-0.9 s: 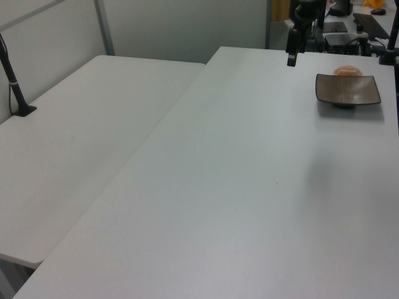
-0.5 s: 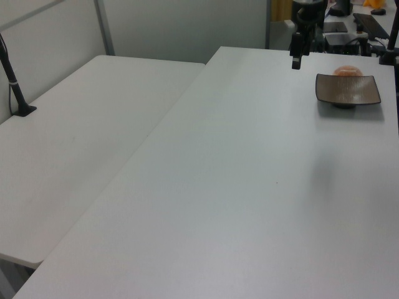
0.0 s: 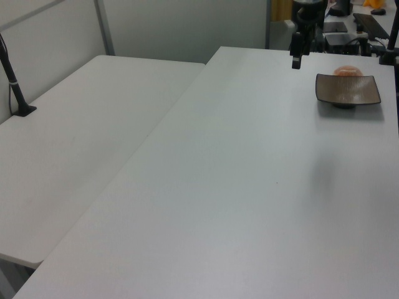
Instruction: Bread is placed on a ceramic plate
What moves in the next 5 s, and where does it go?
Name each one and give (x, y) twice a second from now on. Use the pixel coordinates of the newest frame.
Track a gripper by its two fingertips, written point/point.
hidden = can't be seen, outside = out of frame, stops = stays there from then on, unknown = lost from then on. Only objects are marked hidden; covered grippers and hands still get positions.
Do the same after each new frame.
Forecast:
bread roll: (348, 73) (348, 73) (348, 73) (348, 73) (348, 73) (348, 73) (348, 73) (348, 73) (343, 60) (337, 51) (338, 61)
gripper: (305, 56)/(296, 68) (316, 41)/(310, 53) (331, 34)/(326, 46) (343, 39)/(340, 52) (350, 46)/(347, 60) (355, 53)/(352, 67) (351, 63)/(349, 78) (351, 71)/(350, 78) (346, 59)/(344, 65) (340, 50)/(337, 55) (341, 61)/(339, 65)

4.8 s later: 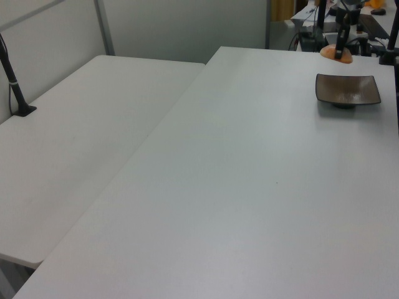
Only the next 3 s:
bread roll: (336, 54) (342, 74) (346, 91) stops
gripper: (339, 53)/(338, 58) (347, 79)/(346, 83) (349, 77)/(348, 86) (350, 67)/(349, 75) (326, 52)/(320, 60) (309, 52)/(300, 62) (309, 50)/(301, 63)

